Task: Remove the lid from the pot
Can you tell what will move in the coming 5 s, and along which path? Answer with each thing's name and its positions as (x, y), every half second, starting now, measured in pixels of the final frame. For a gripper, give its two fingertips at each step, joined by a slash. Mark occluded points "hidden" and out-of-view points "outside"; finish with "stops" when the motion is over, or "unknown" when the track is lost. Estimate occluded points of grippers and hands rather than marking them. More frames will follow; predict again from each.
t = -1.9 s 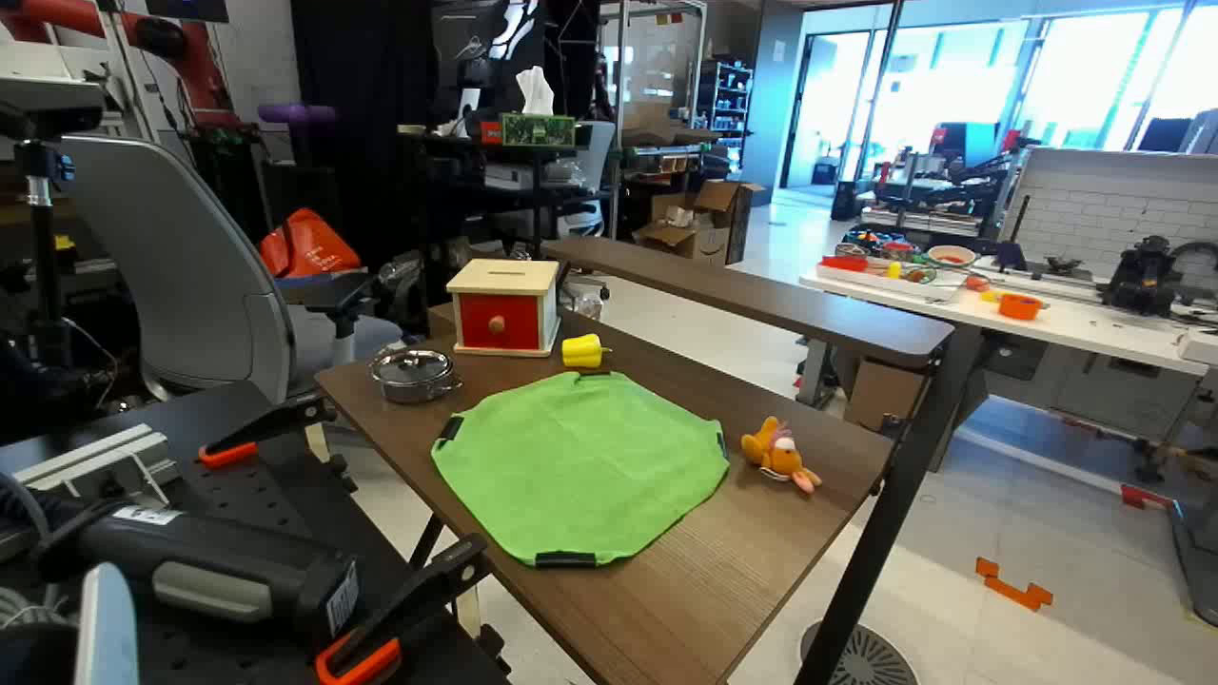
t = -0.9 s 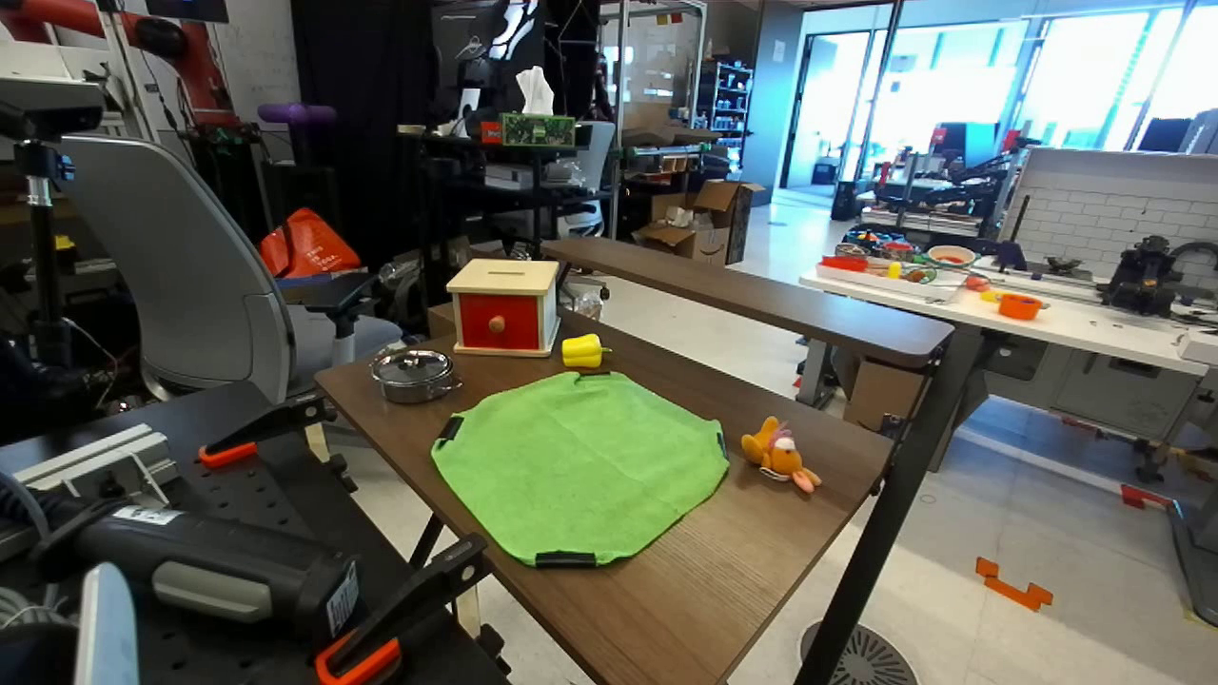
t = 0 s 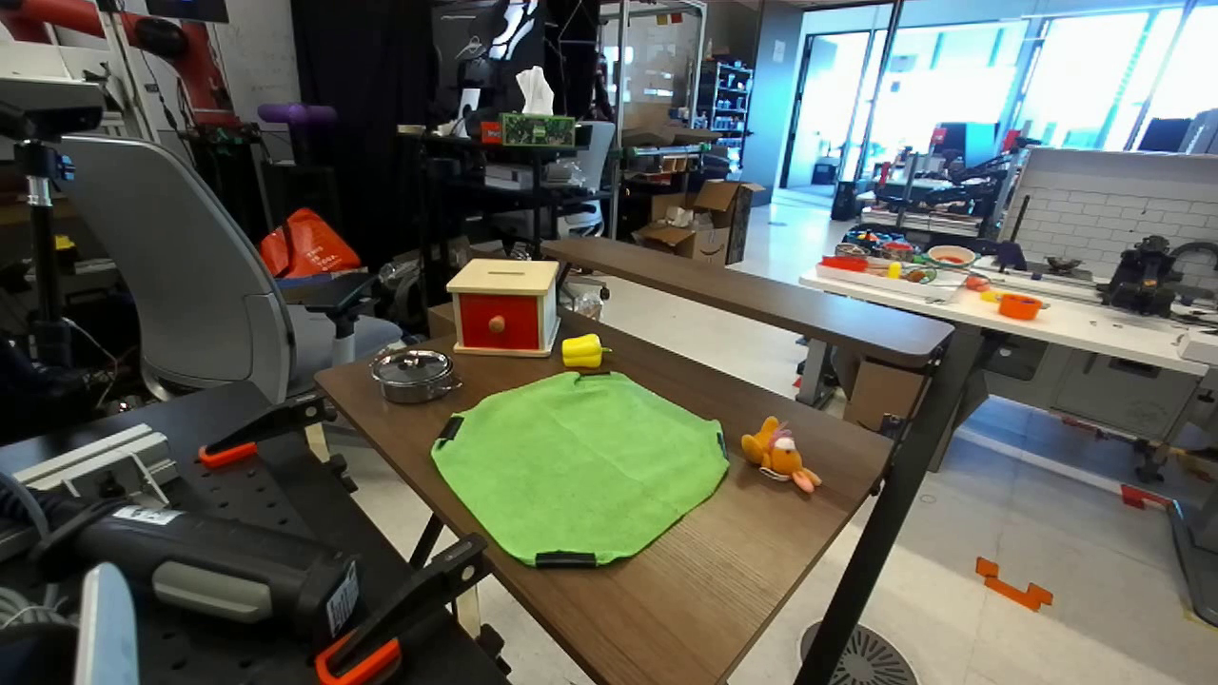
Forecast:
gripper: outside outside outside (335, 31)/(326, 74) (444, 194)/(427, 192) (445, 286)/(428, 266) (422, 321)/(407, 296) (424, 348)/(408, 323) (412, 378)/(397, 354) (412, 374)/(403, 361) (417, 369)/(413, 363)

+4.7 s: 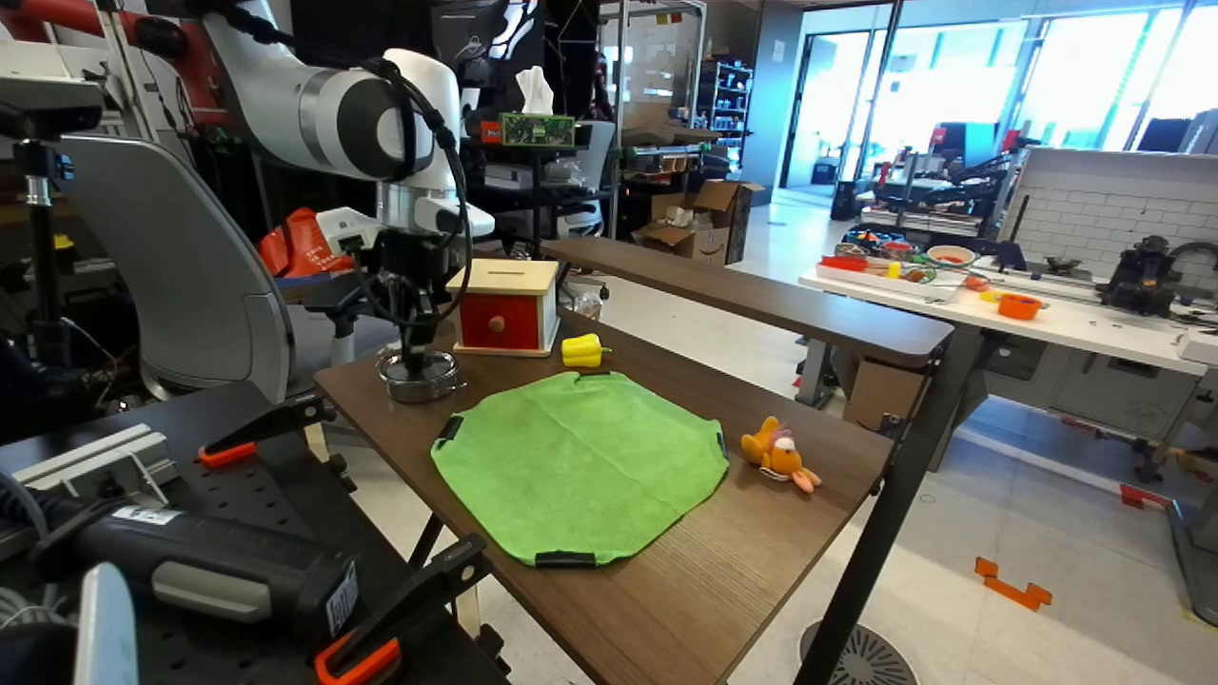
silver pot lid: (417, 363) (440, 340) (463, 317) (515, 311) (599, 361) (662, 426) (680, 496) (687, 542) (697, 563) stops
gripper: (413, 369)/(409, 363) (421, 366)/(417, 361) (442, 324)/(438, 319) (510, 309)/(507, 303) (591, 363)/(588, 352) (662, 429)/(659, 413) (667, 501)/(668, 485) (679, 562)/(682, 545) (689, 566)/(693, 551) (688, 569)/(699, 528) (694, 460)/(706, 402)

